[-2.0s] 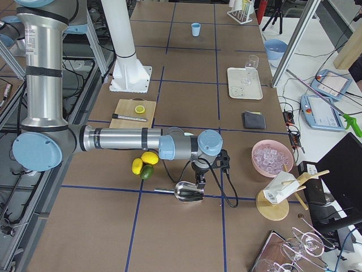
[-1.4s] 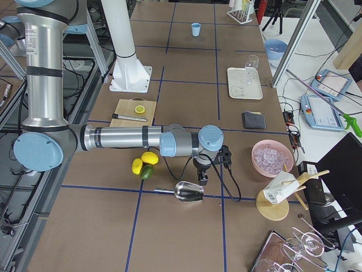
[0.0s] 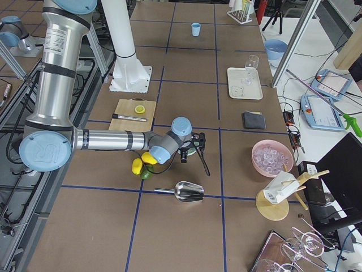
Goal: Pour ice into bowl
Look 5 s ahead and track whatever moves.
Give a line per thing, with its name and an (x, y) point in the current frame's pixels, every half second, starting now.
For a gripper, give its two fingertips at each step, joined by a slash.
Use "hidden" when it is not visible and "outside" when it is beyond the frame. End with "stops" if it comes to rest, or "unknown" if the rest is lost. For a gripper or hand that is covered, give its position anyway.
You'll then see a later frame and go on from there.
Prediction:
pale green bowl: (187, 144) (187, 144) (192, 125) (200, 97) (197, 77) (195, 67) (193, 66) (192, 67) (191, 67) hidden hidden
robot's right gripper: (185, 145)/(185, 159) (184, 152)/(184, 158) (190, 139)/(190, 140) (196, 107)/(196, 107) (190, 81)/(189, 82) (189, 72)/(189, 72) (187, 71)/(186, 72) (186, 71)/(185, 72) (193, 65)/(188, 71) (202, 71)/(194, 81) (201, 80)/(194, 91)

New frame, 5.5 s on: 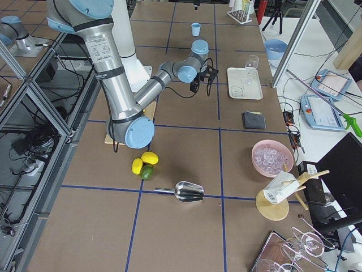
robot's left gripper: (198, 6)/(196, 10) (196, 11)/(193, 16) (189, 22)/(187, 28) (184, 27)/(185, 33) (189, 22)/(190, 29) (192, 22)/(193, 28) (193, 24)/(194, 30) (194, 26)/(195, 33) (194, 29)/(195, 36) (194, 29)/(196, 35) (196, 27)/(198, 33)

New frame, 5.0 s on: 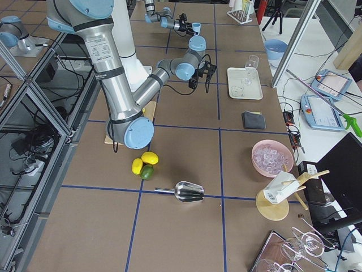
light blue cup: (196, 29) (197, 29) (197, 29) (199, 29) (200, 30) (200, 32) (195, 39) (190, 45) (188, 48) hidden hidden
robot's left gripper: (196, 27)/(198, 33) (197, 27)/(199, 33) (198, 27)/(200, 33) (200, 27)/(202, 32) (202, 27)/(203, 33) (204, 32)/(203, 38) (200, 37)/(197, 46) (196, 43)/(193, 52) (195, 46)/(192, 54) (196, 49)/(193, 55) (196, 50)/(194, 55)

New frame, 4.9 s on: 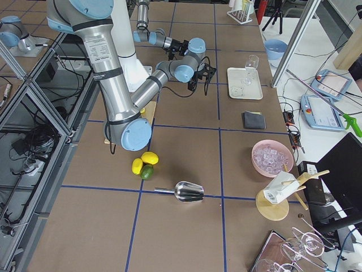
light blue cup: hidden hidden hidden (191, 45) (192, 37) (193, 33) (195, 29) stops
robot's left gripper: (196, 50)/(194, 55) (196, 50)/(194, 55) (197, 48)/(194, 55) (196, 44)/(194, 53) (195, 36)/(193, 43) (195, 31)/(194, 37) (197, 29)/(198, 33) stops

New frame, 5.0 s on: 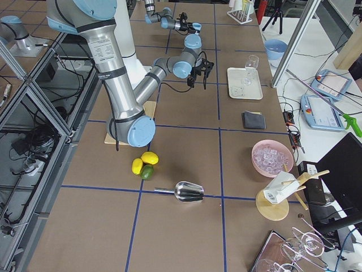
robot's left gripper: (197, 26)/(199, 31) (197, 26)/(199, 32) (194, 29)/(195, 35) (191, 29)/(192, 35) (188, 26)/(188, 32) (186, 21)/(185, 27) (189, 13)/(187, 19) (191, 11)/(188, 17) (197, 7)/(194, 12) (202, 5)/(198, 11) (204, 4)/(200, 10)
robot's right gripper: (199, 75)/(192, 87) (199, 75)/(192, 86) (199, 74)/(192, 85) (198, 73)/(192, 84) (198, 73)/(192, 84) (198, 73)/(192, 84) (193, 71)/(188, 82) (190, 64)/(186, 75) (191, 64)/(188, 74) (189, 66)/(187, 74) (189, 70)/(187, 77)

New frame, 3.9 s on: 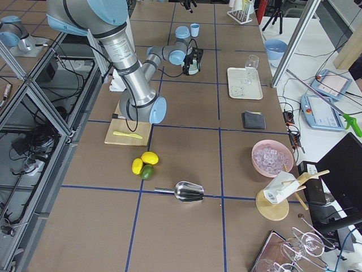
pale green bowl: (191, 67) (191, 67) (191, 67) (191, 67) (195, 73) (197, 86) (196, 116) (194, 139) (189, 140) (187, 139) (186, 139)
robot's left gripper: (196, 7)/(192, 13) (202, 5)/(198, 11) (203, 4)/(199, 10) (204, 3)/(200, 10) (201, 6)/(198, 12) (200, 5)/(197, 10) (201, 2)/(199, 6) outside/(202, 2) stops
robot's right gripper: (191, 64)/(187, 75) (190, 65)/(187, 74) (188, 69)/(187, 76) (188, 73)/(188, 76) (193, 71)/(193, 71) (196, 93)/(195, 94) (196, 129)/(196, 129) (192, 149)/(192, 150) (186, 147)/(186, 148) (183, 146)/(183, 147) (183, 147)/(183, 148)

